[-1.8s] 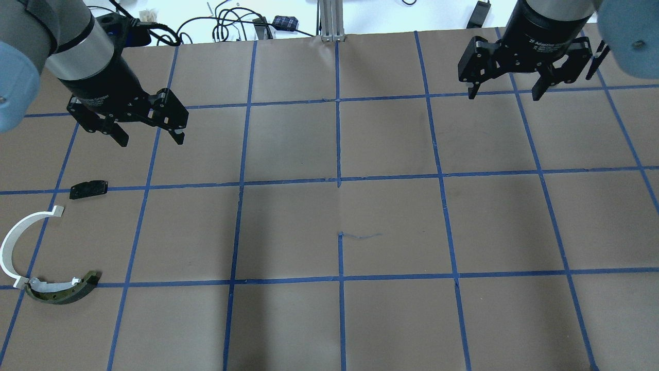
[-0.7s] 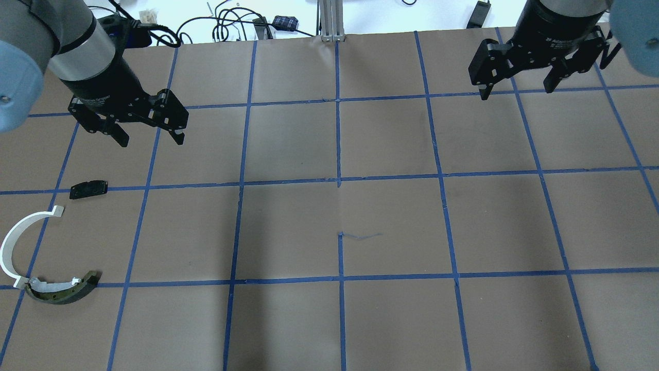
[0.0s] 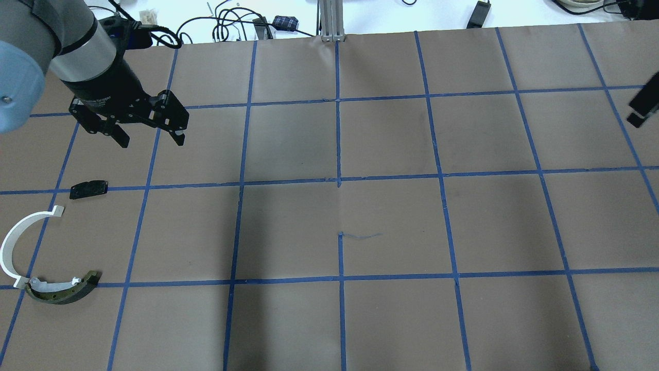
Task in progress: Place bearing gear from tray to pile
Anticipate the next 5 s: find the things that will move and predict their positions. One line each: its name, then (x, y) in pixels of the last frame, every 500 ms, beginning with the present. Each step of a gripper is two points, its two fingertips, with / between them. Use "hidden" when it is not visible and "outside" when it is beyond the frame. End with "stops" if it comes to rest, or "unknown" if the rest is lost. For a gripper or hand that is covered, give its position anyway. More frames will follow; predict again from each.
robot's right gripper: outside outside outside outside outside outside outside outside outside outside (570, 102)/(579, 100)

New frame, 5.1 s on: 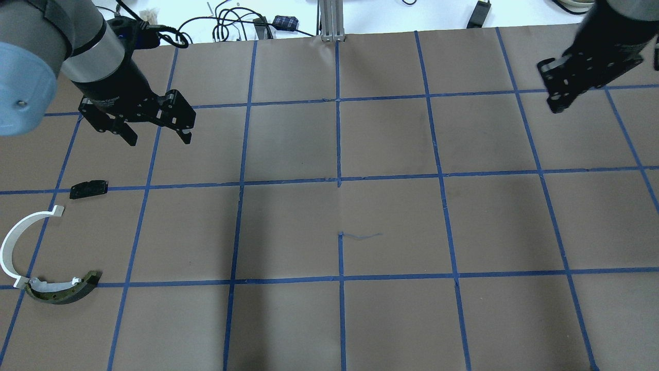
small black bearing gear: (557, 109) (409, 141) (342, 175) (333, 190) (337, 200) stops
robot's left gripper: (133, 143)/(184, 141) (135, 148)/(185, 146) (133, 145)/(183, 143) (133, 144)/(183, 142) (134, 146)/(184, 143) (173, 146)/(219, 145) (247, 161)/(288, 166) (293, 175)/(330, 180) (308, 187)/(342, 193) (315, 194)/(348, 201) (322, 198)/(345, 203)
robot's right gripper: (553, 105)/(561, 103) (400, 138)/(407, 138) (333, 176)/(340, 176) (329, 180)/(343, 178) (355, 150)/(400, 142) (508, 97)/(561, 80) outside outside outside outside outside

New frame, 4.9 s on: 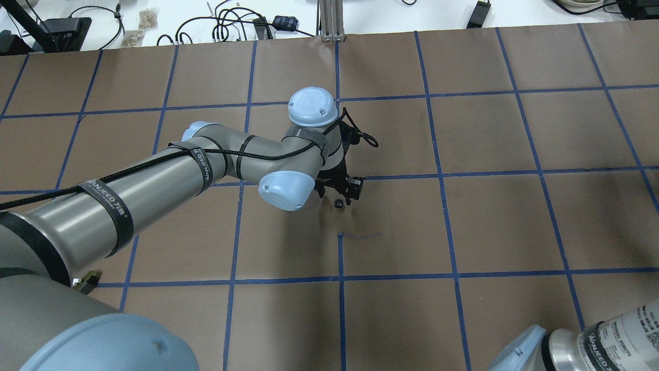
small black bearing gear: (339, 204) (339, 204) (339, 204) (329, 192) (247, 159) (153, 157) (84, 192) (55, 221) (60, 227) (63, 232) (63, 233)
small black bearing gear: hidden hidden hidden hidden hidden hidden hidden (429, 149) (350, 164) (327, 185) (307, 200)
robot's left gripper: (320, 197)/(346, 203) (323, 199)/(344, 205) (327, 203)/(340, 206) (323, 194)/(332, 196) (247, 151)/(257, 153) (117, 162)/(127, 162) (55, 204)/(65, 202) (41, 227)/(51, 225) (44, 229)/(54, 227) (31, 226)/(60, 220) (26, 194)/(65, 190)
robot's right gripper: outside outside outside outside outside outside (572, 138)/(576, 130) (427, 150)/(436, 144) (339, 168)/(349, 164) (327, 172)/(340, 167) (335, 165)/(373, 149)

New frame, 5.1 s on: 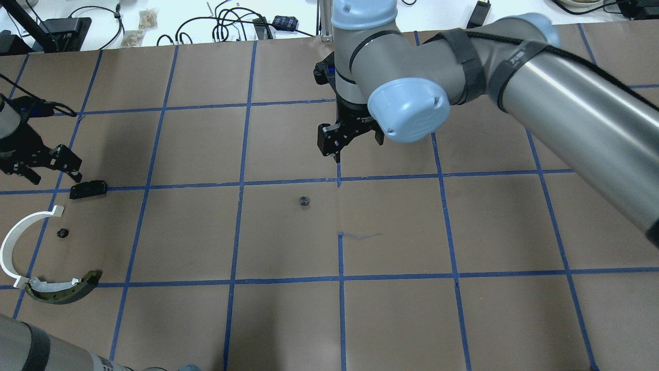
small black bearing gear: (304, 201) (301, 198) (301, 198) (301, 198) (301, 198) (301, 198) (301, 198) (300, 198) (290, 188) (216, 162) (130, 164)
robot's left gripper: (30, 187)/(70, 184) (126, 148)/(164, 149) (220, 152)/(258, 154) (271, 170)/(307, 175) (280, 188)/(315, 193) (282, 193)/(315, 199) (283, 197)/(311, 202) (286, 201)/(307, 204) (289, 194)/(298, 195) (215, 153)/(225, 154) (90, 167)/(100, 167)
robot's right gripper: (341, 162)/(380, 145) (414, 122)/(463, 110) (465, 111)/(521, 103) (470, 113)/(526, 105) (470, 107)/(523, 102) (466, 110)/(522, 106) stops

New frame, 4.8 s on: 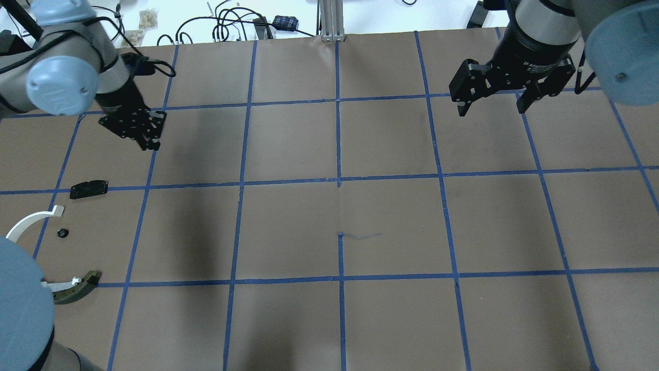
small black bearing gear: (150, 147) (105, 186) (63, 222) (65, 229) (70, 230) stops
robot's left gripper: (138, 151)/(148, 151) (63, 196)/(73, 195) (51, 227)/(61, 226) (51, 233)/(61, 231) (50, 234)/(60, 232) (33, 222)/(64, 217) (36, 150)/(80, 149) (85, 106)/(133, 102) (135, 113)/(185, 112) (140, 121)/(190, 122) (139, 122)/(188, 123)

